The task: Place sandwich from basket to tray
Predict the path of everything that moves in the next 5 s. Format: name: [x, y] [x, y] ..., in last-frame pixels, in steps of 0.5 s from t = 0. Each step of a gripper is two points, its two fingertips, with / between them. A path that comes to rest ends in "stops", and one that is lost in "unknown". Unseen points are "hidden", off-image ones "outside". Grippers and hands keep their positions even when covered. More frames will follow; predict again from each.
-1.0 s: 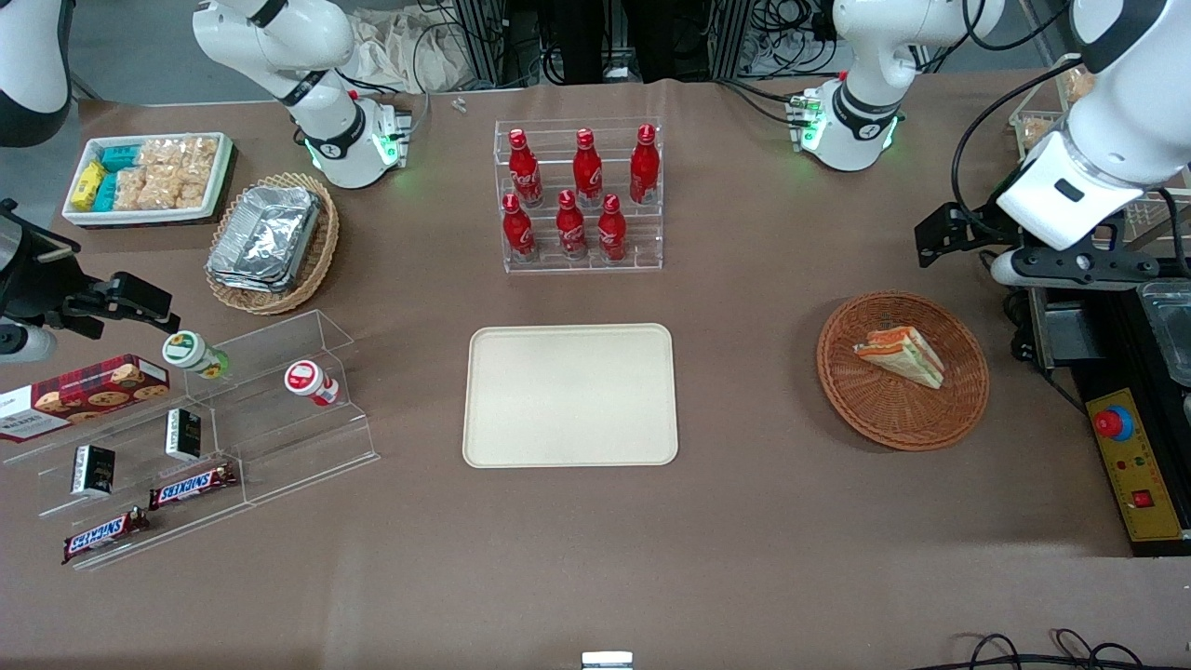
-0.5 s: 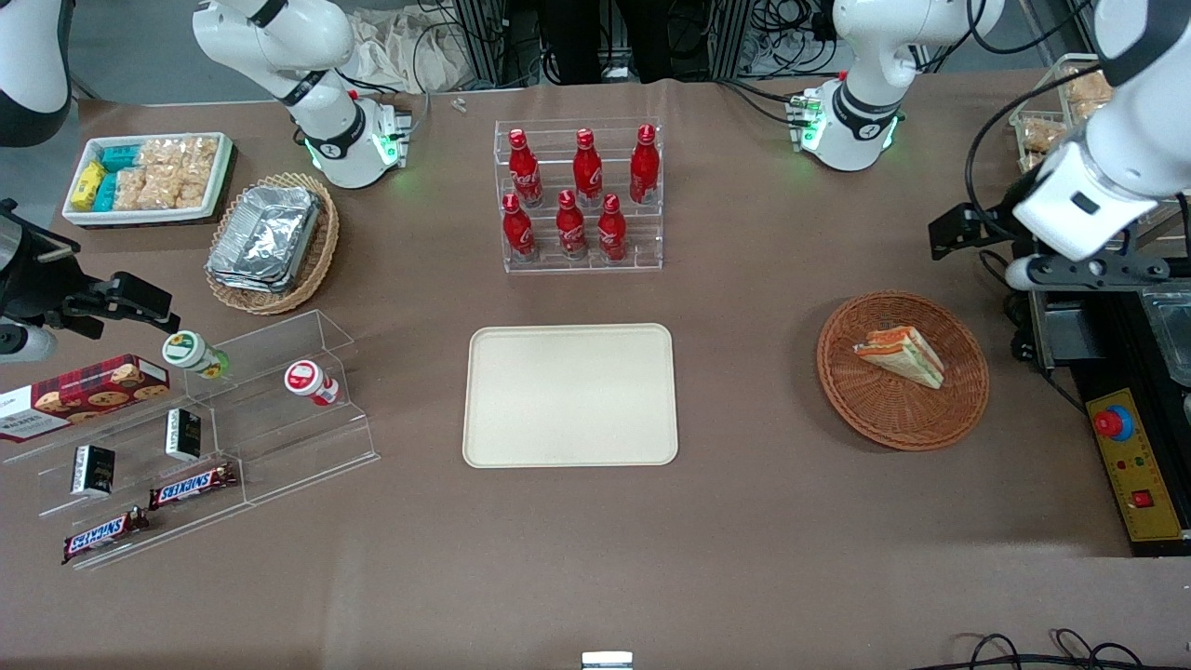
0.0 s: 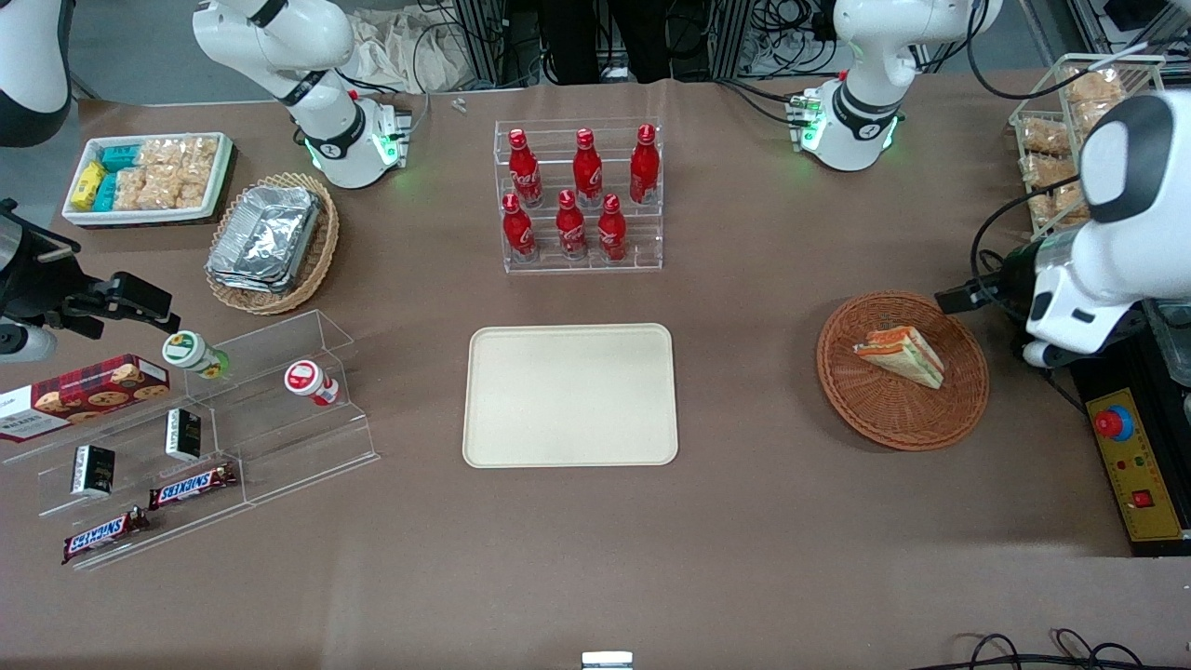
wrapped triangular sandwich: [903, 354] [903, 354] [901, 351] [902, 347] [897, 323] [791, 315] [694, 367] [654, 383] [636, 389] stops
gripper: [941, 300]/[997, 276] [915, 348]/[952, 310] [912, 367]/[937, 325] [903, 363]/[915, 339] [902, 338]/[910, 326] [790, 317]/[800, 312] [681, 354]/[691, 353] [645, 378]/[655, 378] [628, 388]/[657, 391] [621, 378]/[675, 372] [725, 353]/[789, 342]

